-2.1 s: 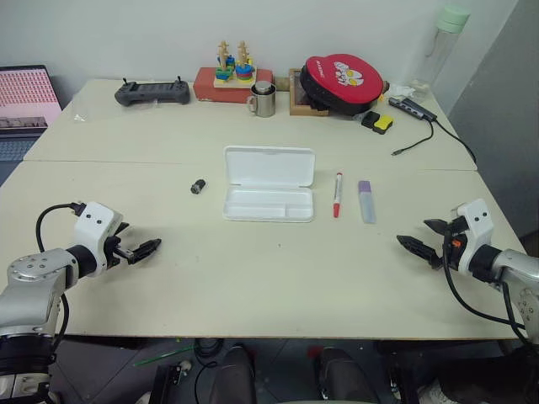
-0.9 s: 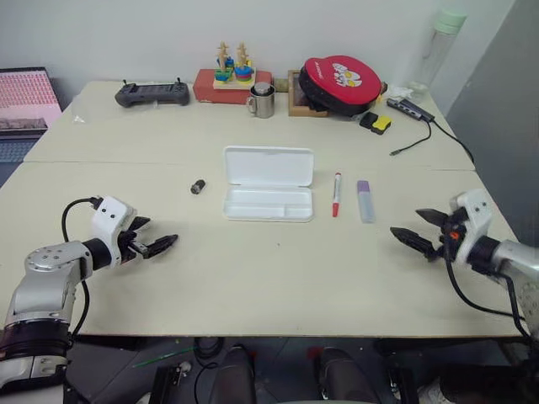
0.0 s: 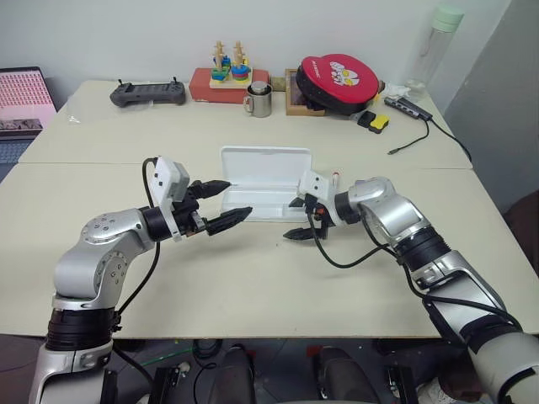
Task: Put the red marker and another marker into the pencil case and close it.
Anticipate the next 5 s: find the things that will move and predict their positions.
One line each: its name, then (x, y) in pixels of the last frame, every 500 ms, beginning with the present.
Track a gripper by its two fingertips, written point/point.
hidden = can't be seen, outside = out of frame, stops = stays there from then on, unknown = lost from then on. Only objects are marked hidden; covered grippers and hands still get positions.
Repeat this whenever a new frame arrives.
white plastic pencil case: (268, 184) (268, 184) (261, 196) (254, 206) (253, 208) (253, 208) (253, 208) (249, 209) (246, 209) (248, 209) (251, 208)
red and white marker: (336, 194) (336, 194) (336, 194) (336, 194) (336, 194) (336, 194) (337, 195) (323, 154) (299, 129) (278, 171) (258, 213)
left gripper: (232, 183)/(253, 209) (230, 178)/(253, 202) (226, 185)/(248, 209) (232, 191)/(251, 217) (250, 187)/(267, 215) (261, 181)/(278, 210) (265, 177)/(282, 206) (245, 184)/(264, 210) (220, 196)/(243, 217) (212, 200)/(236, 222) (205, 205)/(230, 227)
right gripper: (288, 205)/(283, 236) (288, 215)/(286, 224) (283, 227)/(281, 235) (276, 231)/(275, 244) (315, 206)/(300, 226) (341, 194)/(318, 210) (340, 197)/(326, 203) (327, 160)/(320, 163) (306, 133)/(299, 141) (283, 162)/(277, 178) (260, 191)/(255, 216)

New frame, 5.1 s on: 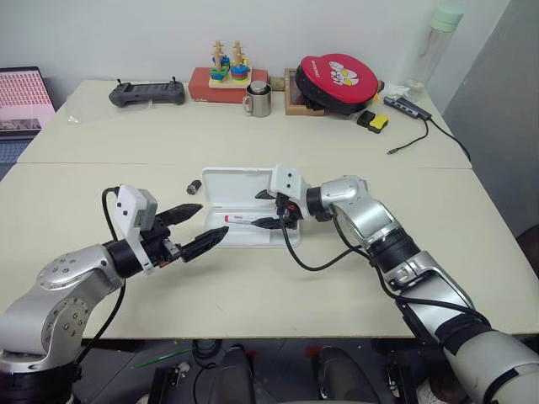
purple-capped highlighter: hidden hidden (366, 201) (348, 169) (325, 128) (252, 199) (238, 234) stops
left gripper: (203, 206)/(229, 228) (255, 193)/(277, 220) (285, 185)/(303, 214) (262, 189)/(283, 214) (234, 194)/(257, 215) (186, 218)/(212, 235) (169, 214)/(198, 228) (169, 201)/(199, 211) (171, 190)/(201, 196) (190, 184)/(210, 191) (198, 184)/(208, 186)
right gripper: (255, 197)/(251, 223) (320, 191)/(303, 213) (375, 207)/(350, 208) (359, 175)/(341, 179) (339, 136)/(321, 144) (264, 197)/(257, 211) (246, 219)/(241, 240) (246, 177)/(232, 207) (249, 127)/(226, 163) (256, 125)/(231, 159) (258, 123)/(234, 158)

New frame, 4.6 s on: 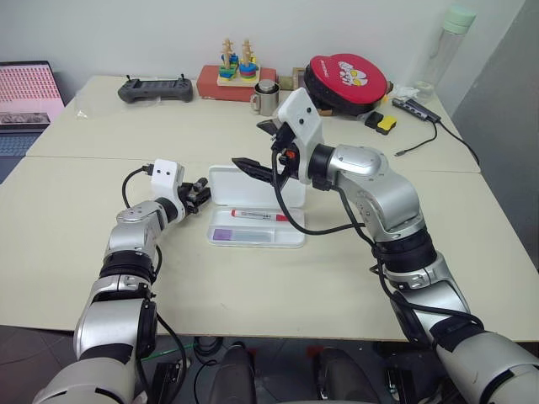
small black cylindrical item: (200, 184) (201, 184) (259, 189) (289, 212) (293, 229) (291, 231) (289, 234) (289, 237) (289, 237) (289, 237) (289, 231)
left gripper: (193, 183)/(211, 190) (200, 184)/(207, 185) (256, 188)/(260, 194) (286, 210)/(289, 217) (291, 226)/(294, 233) (289, 227)/(293, 239) (286, 222)/(291, 246) (269, 200)/(281, 230) (217, 176)/(240, 199) (174, 163)/(203, 178) (174, 162)/(203, 178)
right gripper: (256, 125)/(232, 159) (259, 123)/(234, 158) (301, 163)/(283, 199) (317, 192)/(301, 229) (315, 203)/(298, 239) (313, 203)/(296, 239) (313, 200)/(297, 237) (306, 173)/(289, 210) (284, 151)/(273, 172) (267, 151)/(262, 155) (264, 175)/(259, 178)

